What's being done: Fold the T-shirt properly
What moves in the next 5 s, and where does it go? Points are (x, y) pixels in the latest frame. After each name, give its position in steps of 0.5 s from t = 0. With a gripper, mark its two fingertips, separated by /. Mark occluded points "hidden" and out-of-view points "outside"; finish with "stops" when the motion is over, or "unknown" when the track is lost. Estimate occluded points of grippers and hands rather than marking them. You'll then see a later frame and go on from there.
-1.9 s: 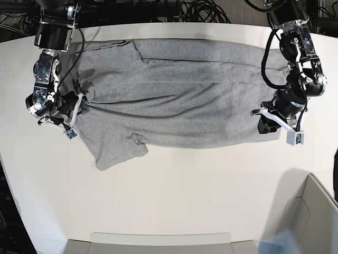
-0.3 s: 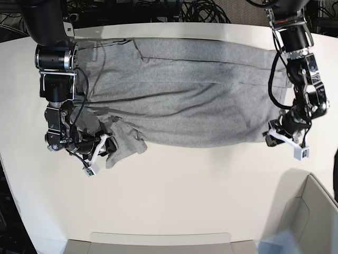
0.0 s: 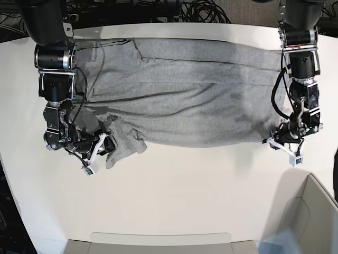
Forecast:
grey T-shirt: (174, 95) (174, 95) (174, 94) (170, 92) (167, 91) stops
robot's left gripper: (273, 140)/(268, 141) (267, 133)/(261, 134) (276, 140)/(274, 140) (259, 95)/(258, 95) (255, 102)/(248, 99) (274, 104)/(267, 104) (276, 99)/(268, 97) (279, 98)/(271, 97) (268, 92)/(261, 90) (275, 101)/(268, 100) (280, 100)/(273, 99)

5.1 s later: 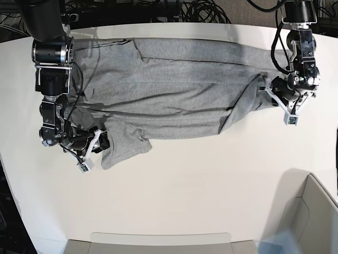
grey T-shirt: (167, 91) (167, 91) (168, 91) (173, 92) (172, 96) stops
robot's left gripper: (279, 100)/(272, 99) (274, 97)/(267, 96) (269, 96)/(268, 96) (283, 119)/(282, 119) (283, 122)/(279, 122) (293, 128)/(287, 128) (276, 110)/(269, 109) (264, 112)/(257, 110) (268, 149)/(261, 148) (270, 122)/(263, 120) (266, 109)/(259, 106)

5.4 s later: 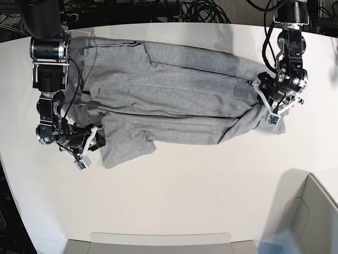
robot's left gripper: (266, 101)/(259, 99) (264, 106)/(263, 105) (268, 136)/(267, 136) (268, 154)/(260, 151) (289, 160)/(281, 159) (277, 118)/(277, 118) (271, 93)/(271, 93) (280, 71)/(280, 70) (279, 67)/(279, 67) (297, 82)/(294, 81) (291, 133)/(287, 133)

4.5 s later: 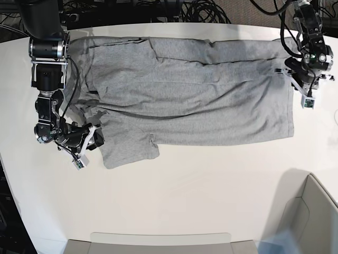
robot's left gripper: (297, 82)/(294, 81) (291, 133)/(287, 133) (301, 134)/(294, 136) (299, 132)/(292, 135) (301, 135)/(295, 139) (297, 129)/(291, 132) (295, 130)/(289, 134) (293, 130)/(287, 133) (282, 130)/(278, 132) (279, 139)/(279, 139) (268, 104)/(267, 104)

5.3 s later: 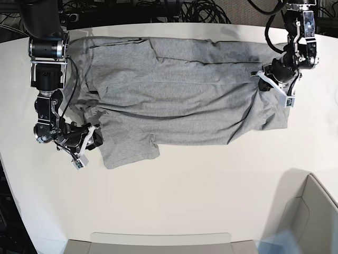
robot's left gripper: (258, 85)/(258, 85) (263, 97)/(257, 96) (284, 105)/(278, 107) (281, 99)/(275, 100) (275, 95)/(268, 96) (268, 94)/(262, 96) (267, 109)/(267, 109) (285, 140)/(285, 140) stops
robot's right gripper: (98, 139)/(92, 142) (98, 139)/(92, 142) (98, 140)/(92, 142) (98, 140)/(92, 142) (98, 139)/(92, 142) (98, 139)/(92, 142) (96, 140)/(94, 141) (95, 142)/(94, 142) (88, 149)/(87, 149) (78, 142)/(77, 142) (84, 141)/(70, 149)

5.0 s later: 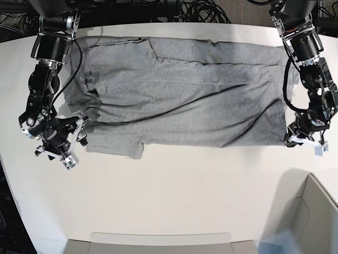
grey T-shirt: (175, 94) (175, 94) (176, 94) (177, 94) (177, 94) (177, 98) (177, 99) (178, 91) (178, 84) (178, 81) (178, 79)
robot's left gripper: (285, 143)/(285, 143) (284, 142)/(284, 142) (284, 142)/(284, 142) (284, 142)/(284, 142) (284, 142)/(284, 142) (284, 144)/(284, 144) (294, 147)/(294, 148) (294, 122)/(294, 122) (291, 106)/(291, 106) (288, 92)/(288, 92) (283, 78)/(283, 78)
robot's right gripper: (82, 145)/(68, 152) (90, 136)/(78, 141) (91, 145)/(79, 146) (100, 146)/(90, 147) (100, 146)/(99, 146) (92, 170)/(91, 170) (81, 169)/(80, 170) (81, 143)/(80, 144) (67, 127)/(66, 127) (67, 101)/(66, 102) (70, 81)/(69, 82)

